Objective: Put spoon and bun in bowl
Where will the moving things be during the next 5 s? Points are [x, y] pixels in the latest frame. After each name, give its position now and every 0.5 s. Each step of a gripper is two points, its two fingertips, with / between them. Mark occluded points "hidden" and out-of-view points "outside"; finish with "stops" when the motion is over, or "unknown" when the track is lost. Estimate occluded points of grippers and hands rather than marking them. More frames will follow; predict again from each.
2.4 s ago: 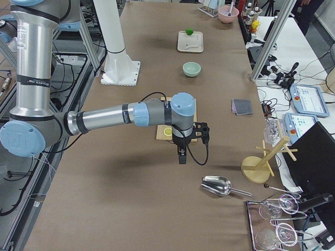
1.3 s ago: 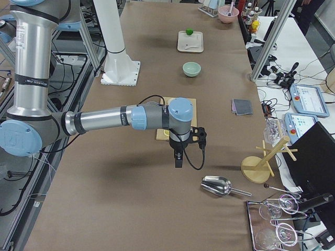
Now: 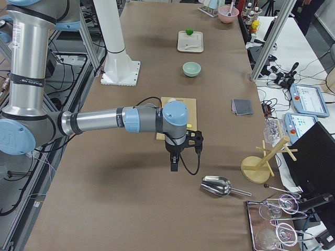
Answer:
robot's left gripper: outside outside outside [198, 8]/[197, 13] [200, 14]/[199, 20] [199, 21]/[200, 25] [198, 28]/[199, 32] [195, 33]/[197, 38] [192, 38]/[193, 44] [189, 42]/[190, 48] [189, 45]/[189, 48]
robot's right gripper: [175, 151]/[174, 169] [176, 150]/[176, 167] [185, 140]/[187, 157] [189, 124]/[192, 139] [189, 119]/[192, 133] [190, 113]/[192, 126] [190, 104]/[191, 116] [189, 100]/[190, 111] [189, 98]/[189, 110] [188, 96]/[189, 108] [188, 95]/[188, 107]

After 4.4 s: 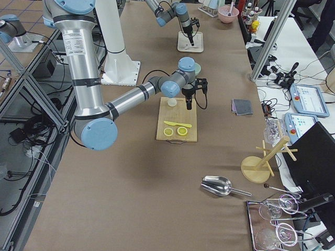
white spoon: [191, 47] [191, 47] [191, 47] [191, 47] [195, 45] [198, 44] [198, 46] [198, 47] [196, 50] [193, 53] hidden
white round bun: [172, 102] [172, 102] [172, 102] [172, 102] [172, 102] [172, 102] [172, 102] [172, 102] [178, 98] [183, 88] [187, 81]
robot's left gripper: [189, 42]/[190, 47] [189, 44]/[189, 48] [189, 46]/[189, 48] [189, 46]/[189, 47] [191, 43]/[191, 44] [194, 44]/[194, 45] [194, 45]/[194, 46] [192, 48]/[193, 48] [191, 50]/[191, 51] [189, 53]/[189, 54] [184, 60]/[185, 61]
robot's right gripper: [188, 96]/[189, 108] [188, 95]/[188, 107] [188, 95]/[188, 107] [187, 95]/[188, 107] [186, 93]/[185, 105] [177, 89]/[177, 100] [172, 95]/[171, 105] [172, 99]/[171, 106] [176, 97]/[176, 100] [182, 87]/[182, 90] [186, 80]/[186, 82]

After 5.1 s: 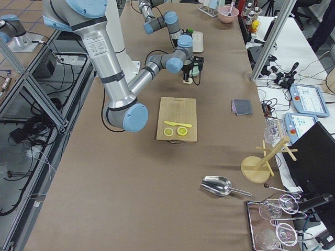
white round bun: [187, 81] [189, 80] [191, 77] [194, 73] [196, 69] [195, 68] stops
robot's left gripper: [184, 61]/[184, 62] [183, 64]/[184, 65] [185, 64]/[186, 65] [187, 62]/[189, 66] [196, 48]/[198, 54] [204, 26]/[204, 33] [207, 19]/[207, 26] [207, 19]/[207, 26] [207, 19]/[208, 25] [208, 17]/[209, 24] [207, 5]/[206, 13]
robot's right gripper: [187, 79]/[187, 81] [188, 79]/[188, 81] [189, 79]/[189, 81] [190, 78]/[190, 80] [195, 70]/[194, 71] [196, 65]/[196, 67] [193, 64]/[193, 66] [194, 59]/[193, 66] [197, 56]/[198, 65] [200, 73]/[203, 83] [205, 106]/[211, 118]

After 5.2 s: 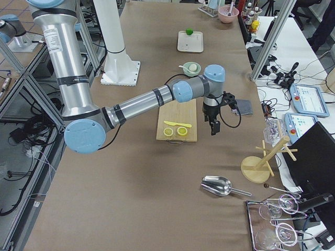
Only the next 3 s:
robot's left gripper: outside/[204, 4] outside outside outside stops
robot's right gripper: [206, 122]/[212, 135] [193, 137]/[196, 153] [185, 145]/[185, 162] [182, 147]/[182, 164] [176, 153]/[175, 171] stops

